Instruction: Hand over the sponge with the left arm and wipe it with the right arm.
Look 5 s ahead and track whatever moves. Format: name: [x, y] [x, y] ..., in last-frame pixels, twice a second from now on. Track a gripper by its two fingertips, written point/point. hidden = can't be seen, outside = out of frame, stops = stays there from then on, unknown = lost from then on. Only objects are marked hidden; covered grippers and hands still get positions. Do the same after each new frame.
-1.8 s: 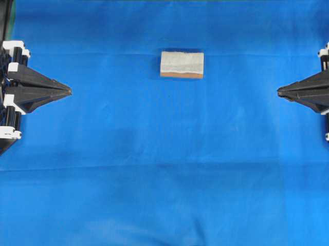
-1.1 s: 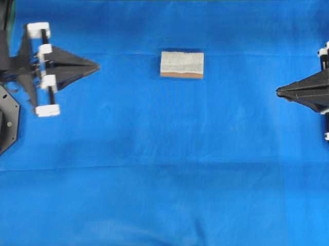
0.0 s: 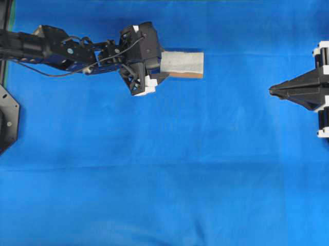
grey and orange sponge: [182, 65] [182, 66] [181, 70] [178, 85] [175, 106] [175, 109] [175, 109] [173, 109] [172, 108] stops
robot's left gripper: [166, 49]/[172, 81] [168, 50]/[174, 79] [168, 60]/[170, 72] [162, 75]/[165, 89] [158, 101]/[161, 115] [159, 101]/[161, 114] [159, 101]/[161, 114] [159, 101]/[161, 113] [159, 101]/[161, 113] [162, 94]/[166, 117] [136, 87]/[136, 127]
robot's right gripper: [276, 97]/[275, 85] [275, 96]/[274, 84] [272, 97]/[272, 86] [271, 92]/[271, 81] [268, 93]/[268, 82] [242, 97]/[242, 86] [196, 125]/[196, 86] [181, 125]/[183, 89] [181, 117]/[182, 97] [184, 114]/[184, 99] [186, 114]/[187, 99]

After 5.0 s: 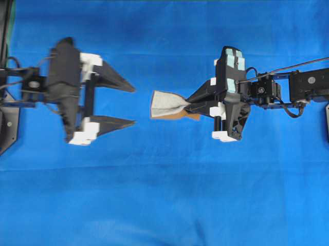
grey and orange sponge: [173, 106] [175, 111] [179, 94] [183, 78] [184, 74] [180, 114] [181, 113] [186, 76] [183, 96] [180, 116] [179, 122]
robot's left gripper: [135, 87]/[134, 127] [122, 82]/[120, 124] stops
robot's right gripper: [186, 114]/[187, 99] [186, 118]/[187, 104] [188, 134]/[188, 121] [192, 95]/[193, 82] [193, 74]/[195, 62] [189, 135]/[188, 122] [189, 144]/[188, 131] [196, 76]/[198, 64] [192, 92]/[194, 79] [189, 141]/[189, 128] [190, 126]/[190, 113]

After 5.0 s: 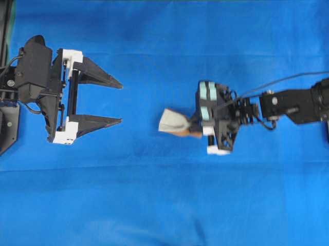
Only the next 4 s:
grey and orange sponge: [179, 124] [181, 110] stops
robot's left gripper: [122, 83]/[120, 125] [122, 83]/[120, 124] [122, 83]/[120, 125] [122, 83]/[120, 125] [122, 83]/[120, 125] [122, 83]/[120, 125] [117, 80]/[114, 123] [80, 75]/[75, 119] [52, 82]/[46, 124]
robot's right gripper: [189, 130]/[189, 118] [190, 108]/[191, 95] [190, 112]/[192, 90] [189, 120]/[191, 89] [191, 111]/[194, 77] [200, 107]/[203, 69] [209, 107]/[211, 67] [262, 99]/[264, 56] [291, 109]/[292, 70]

